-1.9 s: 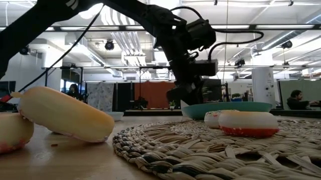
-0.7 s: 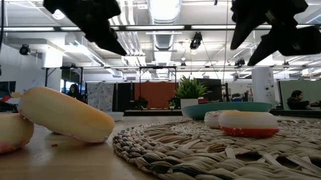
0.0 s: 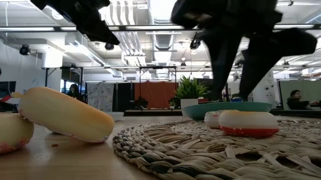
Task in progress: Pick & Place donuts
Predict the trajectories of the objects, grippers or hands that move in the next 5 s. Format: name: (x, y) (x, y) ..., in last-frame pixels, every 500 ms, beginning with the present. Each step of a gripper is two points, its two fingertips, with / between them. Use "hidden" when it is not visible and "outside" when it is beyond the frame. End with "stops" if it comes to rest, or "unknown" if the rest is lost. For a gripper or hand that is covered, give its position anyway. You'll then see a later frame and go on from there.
white sprinkled donut: (223, 119) (223, 119) (222, 120) (224, 118) (231, 67) hidden hidden hidden hidden hidden hidden
robot's left gripper: (118, 42)/(117, 40) (117, 41)/(116, 39) (117, 41)/(115, 39) (117, 41)/(115, 40) (117, 41)/(115, 39) (125, 33)/(125, 31) (126, 35)/(126, 33) (126, 36)/(126, 35) (124, 39)/(124, 38) (116, 43)/(116, 41) (110, 41)/(109, 38)
robot's right gripper: (219, 95)/(240, 99) (221, 107)/(239, 109) (219, 115)/(232, 116) (228, 120)/(234, 120) (233, 68)/(233, 68) (242, 92)/(242, 92) (237, 107)/(238, 107) (232, 102)/(238, 101) (204, 60)/(205, 63) (239, 60)/(229, 69) (228, 88)/(222, 88)

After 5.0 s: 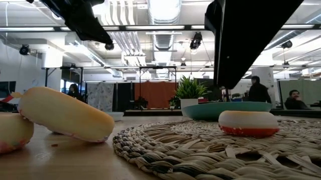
red-iced donut: (248, 124) (248, 124) (247, 125) (247, 126) (234, 103) (212, 64) (191, 25) (187, 19) (186, 20) (185, 22) (185, 24)
robot's left gripper: (110, 41)/(109, 38) (110, 41)/(109, 39) (110, 42)/(109, 39) (111, 42)/(110, 40) (110, 42)/(109, 40) (125, 24)/(124, 22) (155, 20)/(157, 16) (178, 19)/(182, 16) (179, 22)/(184, 19) (182, 27)/(185, 25) (184, 28)/(184, 28)
robot's right gripper: (228, 88)/(222, 88) (266, 112)/(251, 105) (262, 123)/(250, 116) (252, 134)/(247, 130) (228, 91)/(228, 91) (206, 19)/(206, 19) (187, 9)/(188, 9) (185, 18)/(185, 18) stops

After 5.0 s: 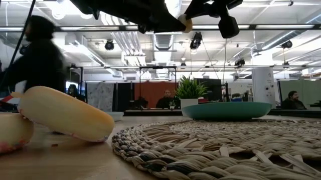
red-iced donut: (185, 24) (186, 33) (214, 73) (236, 89) (240, 98) (239, 102) (239, 102) (239, 102) (237, 103) (236, 104) (235, 103)
robot's left gripper: (184, 28)/(184, 28) (184, 38)/(184, 38) (209, 79)/(209, 79) (228, 93)/(228, 93) (228, 99)/(227, 102) (212, 95)/(211, 99) (233, 79)/(233, 78) (242, 91)/(242, 90) (234, 97)/(235, 97) (236, 98)/(236, 97) (229, 100)/(229, 99)
robot's right gripper: (184, 17)/(184, 18) (198, 7)/(204, 18) outside/(221, 3) outside outside outside outside stops

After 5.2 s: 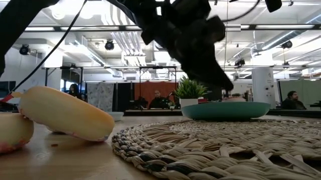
robot's left gripper: (229, 89)/(229, 88) (227, 90)/(227, 89) (236, 90)/(237, 90) (217, 94)/(217, 94) (183, 98)/(182, 97) (179, 92)/(179, 91) (177, 93)/(177, 92) (173, 97)/(173, 96) stops
robot's right gripper: outside/(228, 1) outside/(229, 1) outside/(229, 2) outside/(235, 9) (245, 45)/(258, 54) (253, 71)/(269, 78) (237, 87)/(244, 90) (234, 90)/(238, 92) (232, 99)/(235, 100) (238, 104)/(238, 104) (242, 105)/(242, 105)

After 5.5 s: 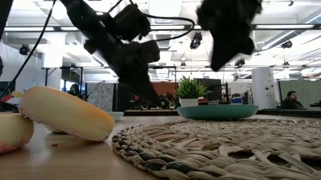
chocolate drizzled donut: (67, 123) (67, 123) (67, 123) (67, 123) (66, 123) (85, 117) (86, 81) (124, 32) (130, 36) (133, 41) (131, 47)
robot's left gripper: (160, 103)/(160, 103) (109, 82)/(108, 81) (49, 87)/(33, 86) (55, 96)/(31, 101) (64, 113)/(40, 120) (75, 118)/(67, 120) (50, 79)/(49, 79) (116, 24)/(116, 24) (123, 32)/(123, 31) (127, 35)/(127, 35) (123, 42)/(123, 42)
robot's right gripper: (212, 70)/(214, 72) (179, 47)/(188, 56) (170, 53)/(181, 63) (181, 55)/(191, 64) (184, 56)/(193, 64) (185, 57)/(194, 65) (169, 39)/(172, 48) (146, 26)/(148, 33) (153, 30)/(152, 36) (144, 25)/(147, 33) (135, 32)/(142, 40)

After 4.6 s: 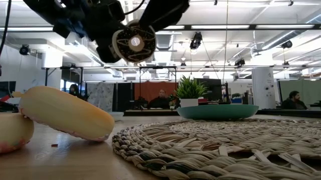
chocolate drizzled donut: (134, 42) (130, 48) (135, 45) (138, 53) (130, 69) (89, 94) (99, 101) (108, 109) (114, 113) stops
pale blue plate: (101, 117) (101, 117) (101, 117) (101, 117) (101, 117) (101, 117) (105, 117) (109, 117) stops
robot's left gripper: (128, 33)/(128, 32) (125, 39)/(125, 39) (128, 34)/(128, 34) (127, 46)/(125, 37) (96, 23)/(94, 13) (82, 1)/outside (73, 6)/outside (70, 8)/outside (70, 8)/outside (69, 10)/outside (68, 23)/(64, 13)
robot's right gripper: (140, 27)/(143, 35) (135, 30)/(141, 39) (136, 33)/(141, 42) (141, 39)/(143, 43) (130, 53)/(131, 54) (92, 83)/(94, 84) (99, 103)/(101, 103) (109, 107)/(117, 110) (124, 102)/(137, 102) (123, 94)/(132, 94) (132, 84)/(132, 84)

